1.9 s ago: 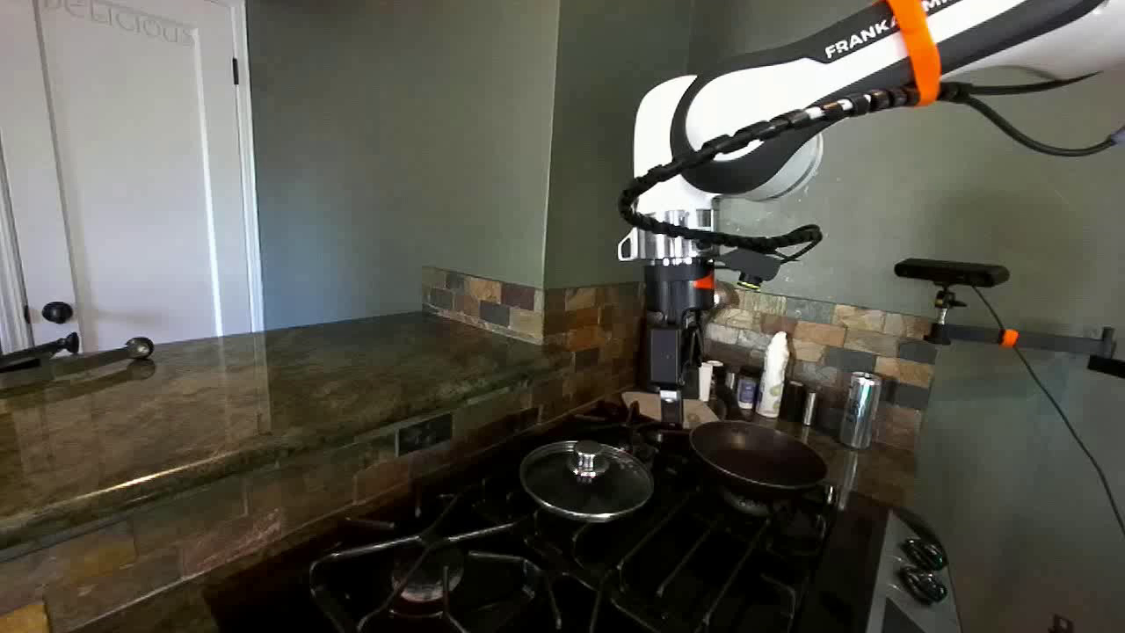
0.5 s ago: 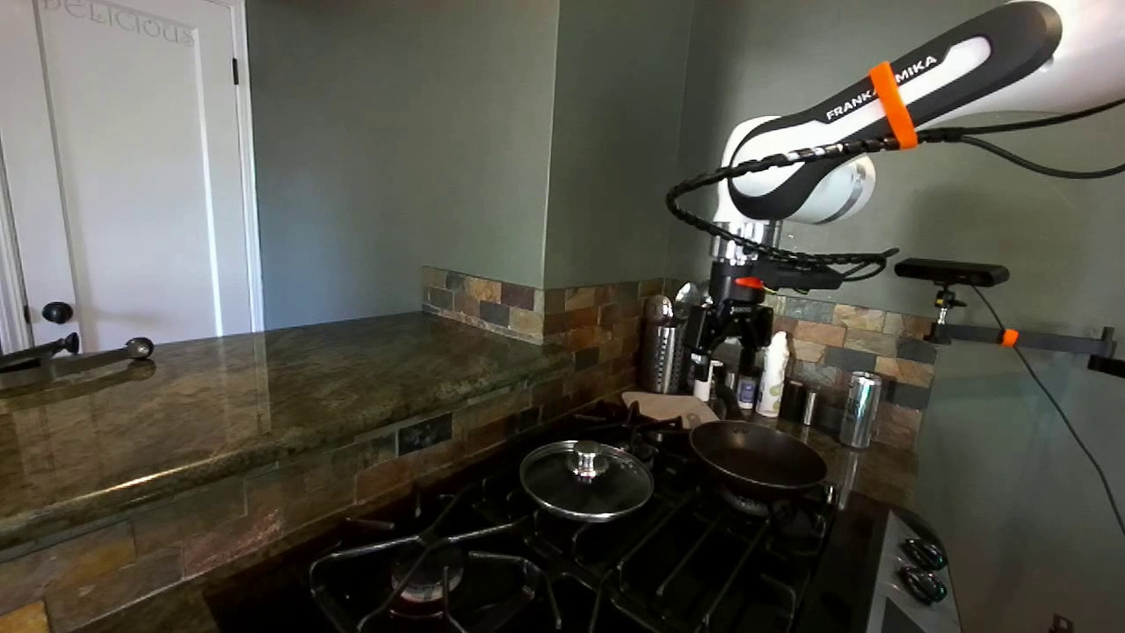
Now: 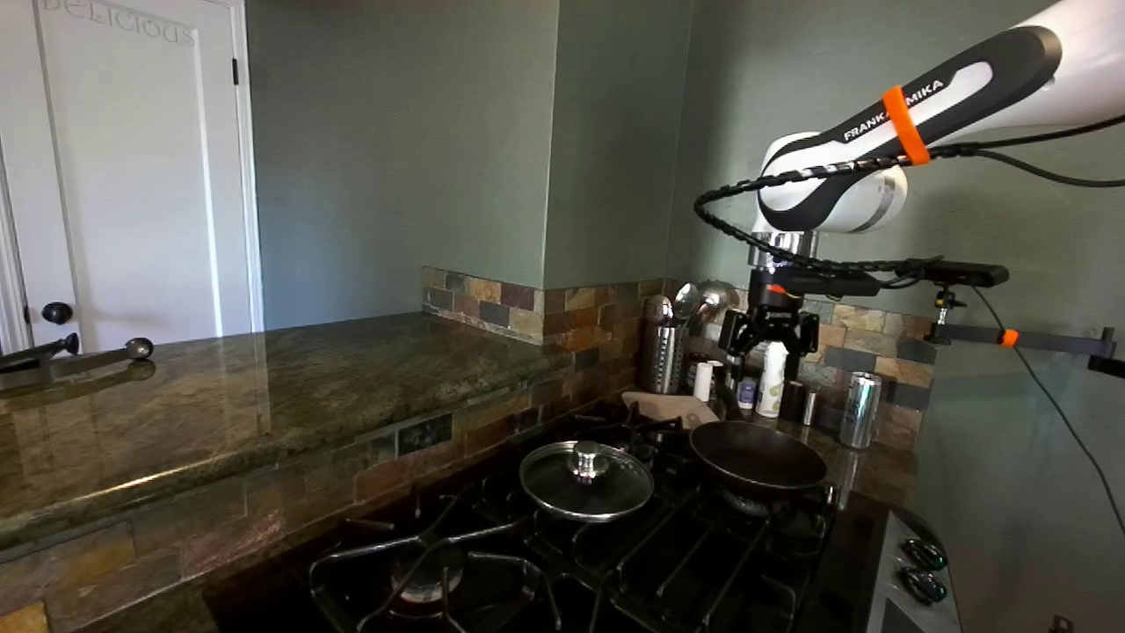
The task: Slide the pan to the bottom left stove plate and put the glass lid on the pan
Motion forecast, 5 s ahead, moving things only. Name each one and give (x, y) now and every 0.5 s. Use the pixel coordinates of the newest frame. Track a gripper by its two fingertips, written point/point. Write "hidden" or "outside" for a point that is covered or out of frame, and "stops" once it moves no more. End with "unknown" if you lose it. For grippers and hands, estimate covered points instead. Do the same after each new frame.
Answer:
gripper: (789, 380)/(740, 382) (796, 380)/(747, 380) (793, 384)/(745, 382) (776, 395)/(731, 394) (770, 407)/(725, 407) (766, 417)/(721, 415) (765, 421)/(721, 420) (763, 427)/(723, 426) (758, 427)/(725, 426) stops

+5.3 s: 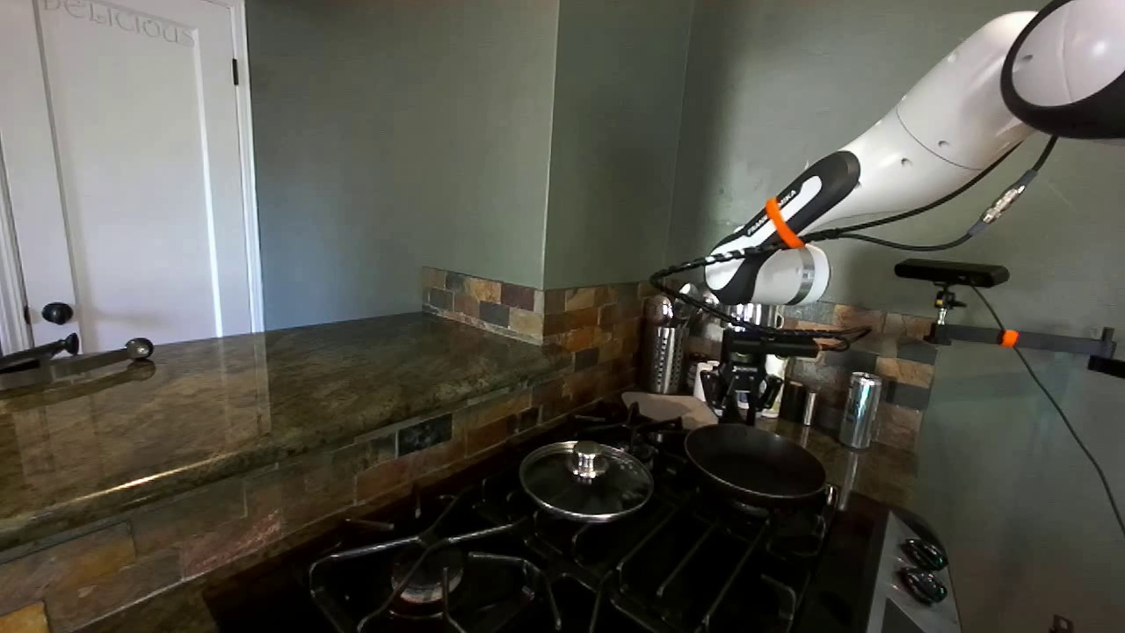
dark frying pan: (756, 462) (753, 473) (742, 483) (729, 493) (727, 498) (717, 510) (699, 526) (684, 540) (672, 551) (666, 557) (656, 565)
gripper: (750, 431)/(725, 430) (754, 437)/(727, 436) (754, 450)/(726, 447) (746, 454)/(716, 450) (748, 456)/(717, 451) (734, 470)/(702, 467) (716, 477)/(685, 474) (702, 491)/(669, 487) (689, 503)/(655, 498) (689, 503)/(654, 499) (678, 507)/(643, 503)

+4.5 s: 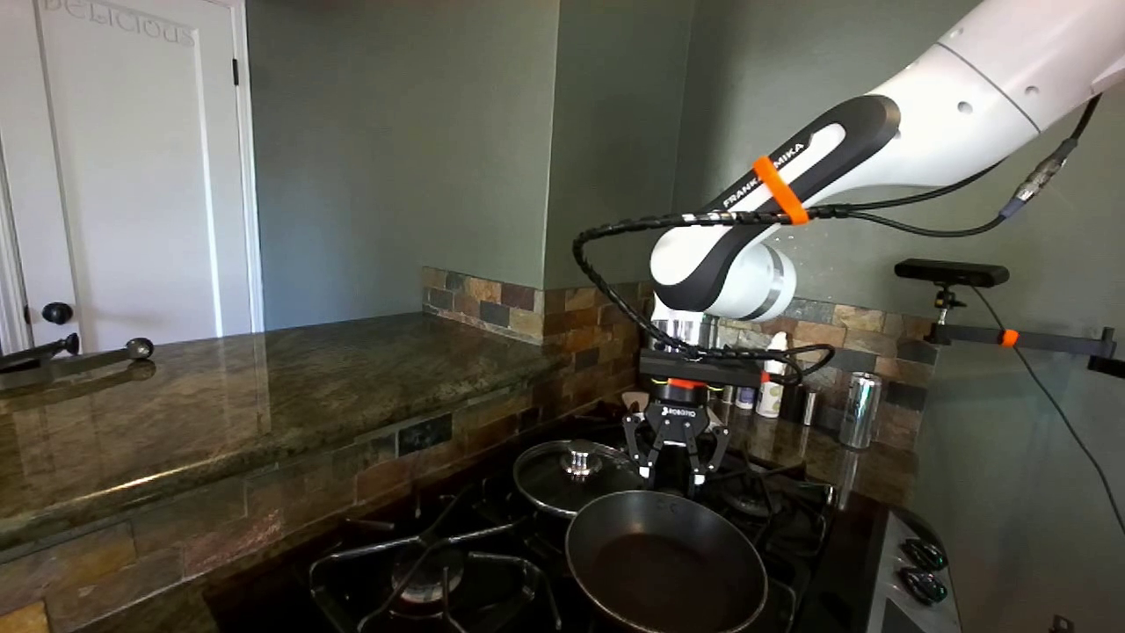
dark frying pan: (666, 557) (655, 566) (632, 580) (613, 594) (604, 605) (603, 610) stops
gripper: (689, 503)/(654, 499) (677, 508)/(642, 504) (656, 517)/(620, 514) (632, 526)/(595, 524) (626, 533)/(588, 532) (622, 538)/(584, 538) (616, 530)/(578, 532) (608, 530)/(571, 535) (595, 528)/(558, 536) (579, 531)/(543, 543) (574, 540)/(539, 555)

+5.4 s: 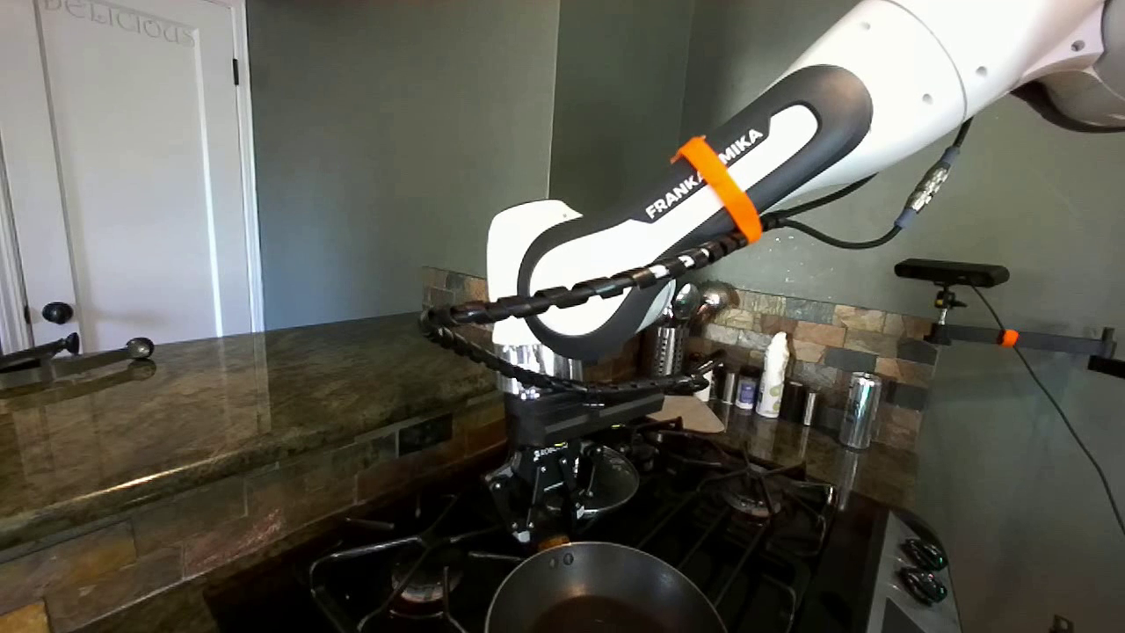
gripper: (570, 540)/(536, 557) (563, 539)/(529, 559) (573, 519)/(512, 557) (580, 476)/(523, 506) (608, 415)/(562, 437) (597, 419)/(554, 437) (588, 434)/(545, 452) (594, 438)/(551, 457) (589, 447)/(558, 462) stops

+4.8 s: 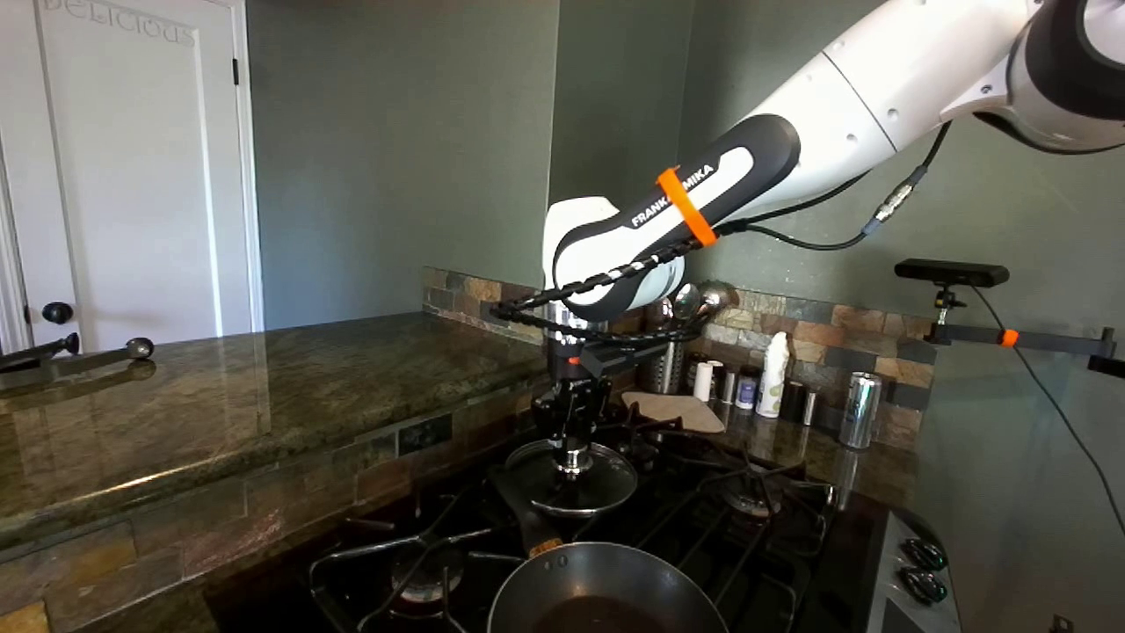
glass lid with metal knob: (571, 477) (579, 477) (586, 477) (594, 471) (601, 465) (609, 459) (625, 466) (628, 474) (630, 499) (625, 524) (619, 549)
gripper: (584, 449)/(563, 460) (591, 444)/(571, 456) (600, 446)/(580, 459) (608, 443)/(590, 456) (616, 428)/(600, 440) (622, 431)/(607, 440) (638, 435)/(624, 445) (640, 438)/(626, 449) (640, 456)/(628, 474) (634, 470)/(620, 494) (626, 499)/(610, 528)

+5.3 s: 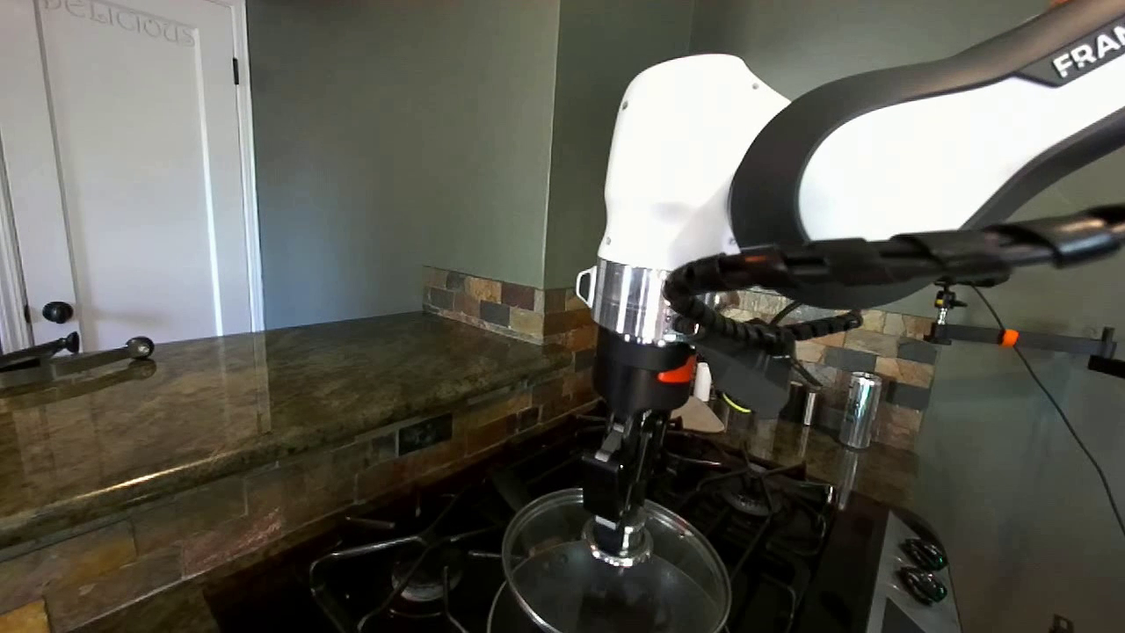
glass lid with metal knob: (615, 566) (617, 571) (617, 581) (599, 591) (584, 605) (583, 618) (591, 623) (595, 624) stops
gripper: (629, 512)/(611, 542) (631, 516)/(612, 547) (630, 524)/(612, 557) (617, 535)/(598, 569) (596, 550)/(576, 586) (597, 559)/(577, 597) (608, 564)/(590, 603) (609, 563)/(590, 601) (612, 561)/(593, 598) stops

